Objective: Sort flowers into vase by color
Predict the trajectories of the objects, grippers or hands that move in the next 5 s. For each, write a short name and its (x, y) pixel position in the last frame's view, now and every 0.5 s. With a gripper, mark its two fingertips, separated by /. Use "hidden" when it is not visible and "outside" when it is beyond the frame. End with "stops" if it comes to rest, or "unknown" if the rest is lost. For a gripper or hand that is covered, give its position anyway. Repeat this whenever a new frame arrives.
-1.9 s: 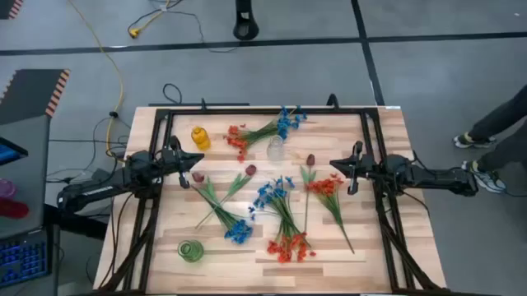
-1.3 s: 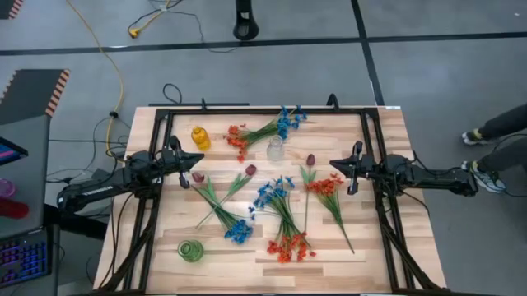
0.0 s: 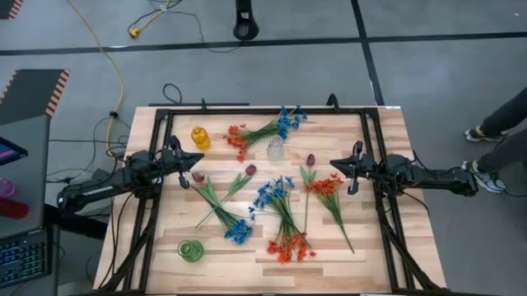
orange flower bunch: (330, 201) (330, 201) (330, 201) (330, 201) (330, 201) (330, 201) (330, 202) (329, 203) (326, 188) (321, 163) (314, 143)
robot's right gripper: (330, 163)/(330, 161) (335, 161)/(337, 150) (334, 166)/(336, 152) (330, 183)/(340, 174) (332, 203)/(345, 196) (330, 211)/(343, 203) (330, 211)/(341, 204) (331, 209)/(334, 207) (334, 206)/(335, 205) (328, 185)/(329, 184) (309, 146)/(310, 145)

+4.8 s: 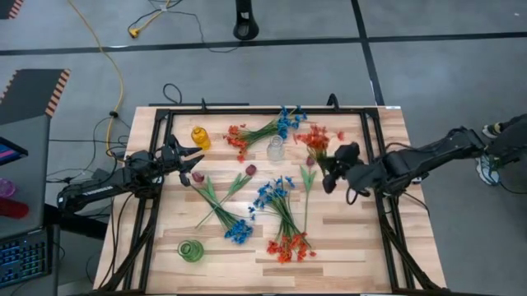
orange flower bunch: (319, 148) (307, 136) (295, 123) (288, 119) (282, 123) (281, 127) (283, 131) stops
robot's left gripper: (203, 150)/(205, 156) (203, 150)/(205, 156) (203, 150)/(205, 156) (203, 150)/(205, 156) (203, 150)/(205, 156) (203, 150)/(205, 156) (203, 150)/(205, 156) (202, 149)/(204, 155) (195, 138)/(200, 146) (203, 130)/(210, 142) (233, 125)/(239, 138)
robot's right gripper: (318, 159)/(319, 158) (301, 131)/(302, 129) (284, 122)/(284, 120) (281, 121)/(282, 120) (274, 129)/(275, 128) (274, 129)/(275, 127) (276, 134)/(282, 125) (290, 142)/(296, 132) (293, 142)/(299, 132) stops

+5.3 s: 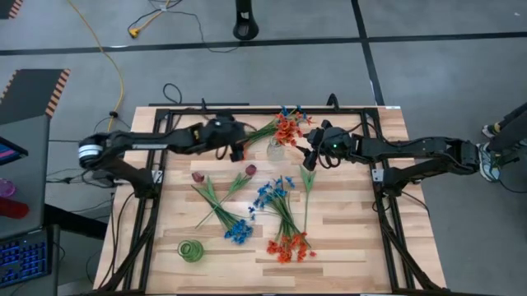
orange flower bunch: (253, 136) (253, 136) (253, 136) (252, 136) (252, 136) (250, 134) (248, 131) (245, 126) (236, 117) (224, 107) (208, 101)
robot's left gripper: (245, 124)/(249, 137) (253, 126)/(256, 138) (253, 129)/(255, 140) (249, 131)/(252, 142) (249, 135)/(250, 139) (248, 135)/(248, 136) (246, 132)/(246, 132) (241, 124)/(241, 124) (236, 115)/(236, 115) (225, 102)/(225, 102) (212, 99)/(212, 99)

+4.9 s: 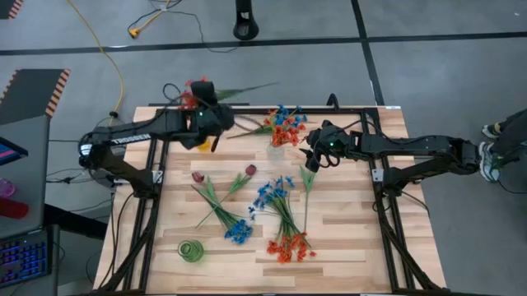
orange flower bunch: (210, 97) (204, 117) (213, 133) (220, 128) (222, 125) (225, 122) (227, 120) (229, 120) (232, 119) (234, 117) (237, 116)
robot's left gripper: (214, 95)/(214, 95) (209, 117)/(209, 117) (216, 135)/(216, 135) (225, 128)/(225, 128) (225, 124)/(225, 124) (224, 122)/(224, 122) (230, 122)/(229, 122) (230, 119)/(230, 119) (233, 118)/(233, 118) stops

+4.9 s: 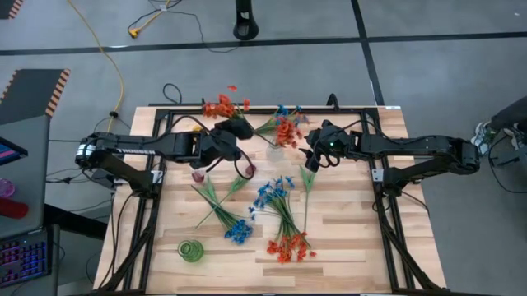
orange flower bunch: (236, 116) (238, 116) (247, 116) (256, 118) (264, 121) stops
robot's left gripper: (237, 117)/(237, 117) (239, 118)/(239, 118) (248, 118)/(246, 119) (253, 120)/(248, 122) (256, 122)/(249, 126) (264, 127)/(259, 135) (257, 126)/(257, 138) (248, 134)/(248, 147) (234, 156)/(238, 168) (228, 170)/(232, 180) (228, 176)/(233, 186)

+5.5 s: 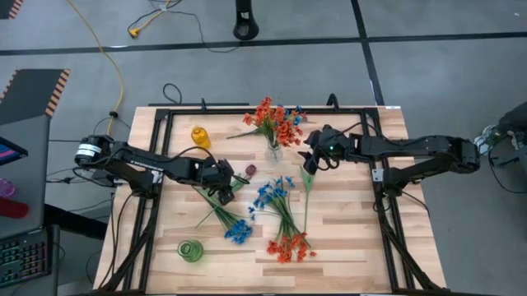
purple tulip: (230, 192) (229, 191) (229, 190) (229, 187) (228, 182) (212, 144) (205, 114) (203, 96) (198, 96) stops
robot's left gripper: (227, 178)/(232, 187) (230, 182)/(235, 192) (234, 185)/(237, 190) (236, 187)/(237, 187) (235, 179)/(235, 179) (218, 144)/(219, 144) (206, 113)/(206, 113) (207, 94)/(207, 94) (201, 94)/(201, 94) (199, 97)/(199, 97) (197, 101)/(197, 101)
robot's right gripper: (298, 153)/(304, 143) (296, 161)/(301, 151) (296, 167)/(300, 155) (295, 172)/(299, 160) stops

